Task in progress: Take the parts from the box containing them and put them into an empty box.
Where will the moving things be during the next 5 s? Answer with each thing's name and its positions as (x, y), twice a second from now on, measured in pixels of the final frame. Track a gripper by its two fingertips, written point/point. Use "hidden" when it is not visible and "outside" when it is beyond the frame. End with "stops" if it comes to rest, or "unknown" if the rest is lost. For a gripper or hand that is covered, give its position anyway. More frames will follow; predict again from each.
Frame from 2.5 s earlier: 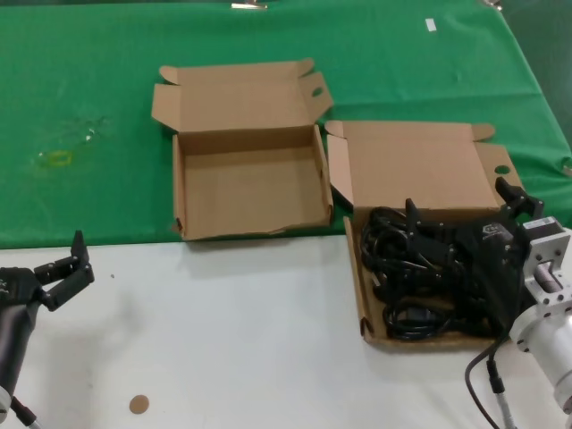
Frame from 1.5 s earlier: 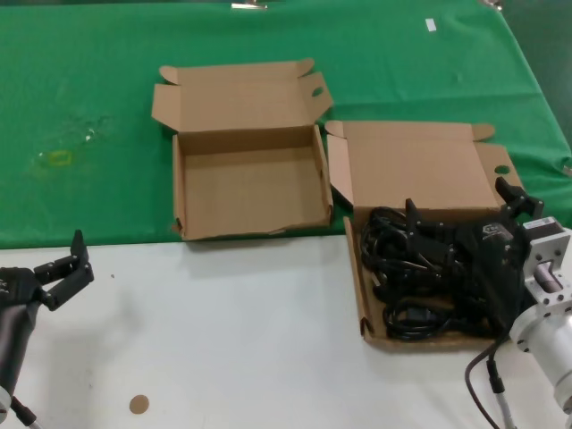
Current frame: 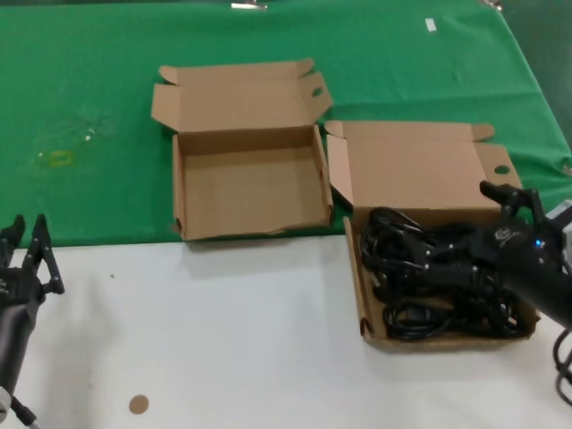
bundled black power cord: (429, 265) (429, 265) (429, 265) (429, 265) (429, 265) (431, 260) (421, 238) (391, 196) (303, 162) (256, 158) (260, 158)
robot's right gripper: (413, 237)/(485, 188) (431, 301)/(482, 231) (441, 325)/(480, 252) (440, 316)/(472, 255) (439, 296)/(457, 263) (441, 279)/(449, 265) (444, 256)/(450, 244) (397, 208)/(403, 195) (312, 173)/(316, 160) (263, 167)/(267, 155) (267, 166)/(271, 154)

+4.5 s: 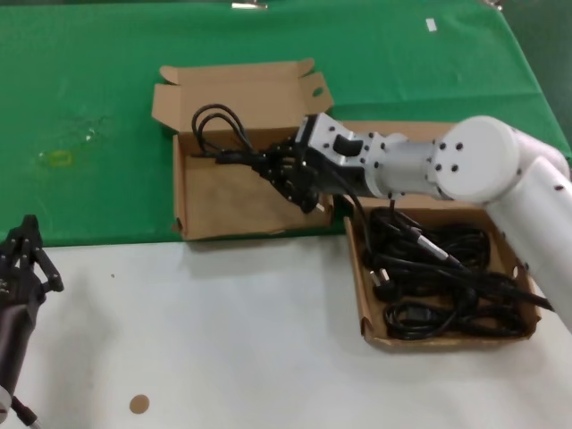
bundled black power cord: (256, 158) (260, 158) (255, 167) (250, 173) stops
robot's left gripper: (31, 222)/(38, 222) (31, 222)/(38, 222) (31, 222)/(38, 222) (31, 222)/(38, 222) (26, 223)/(42, 222) (9, 227)/(57, 224) outside/(72, 228) outside/(80, 232) stops
robot's right gripper: (263, 167)/(267, 155) (267, 166)/(271, 154) (265, 165)/(272, 146) (261, 167)/(277, 129) (256, 183)/(291, 123) (267, 188)/(319, 128) (296, 189)/(362, 139) (341, 193)/(417, 157) (395, 202)/(479, 179) (403, 203)/(487, 182) (403, 203)/(487, 182)

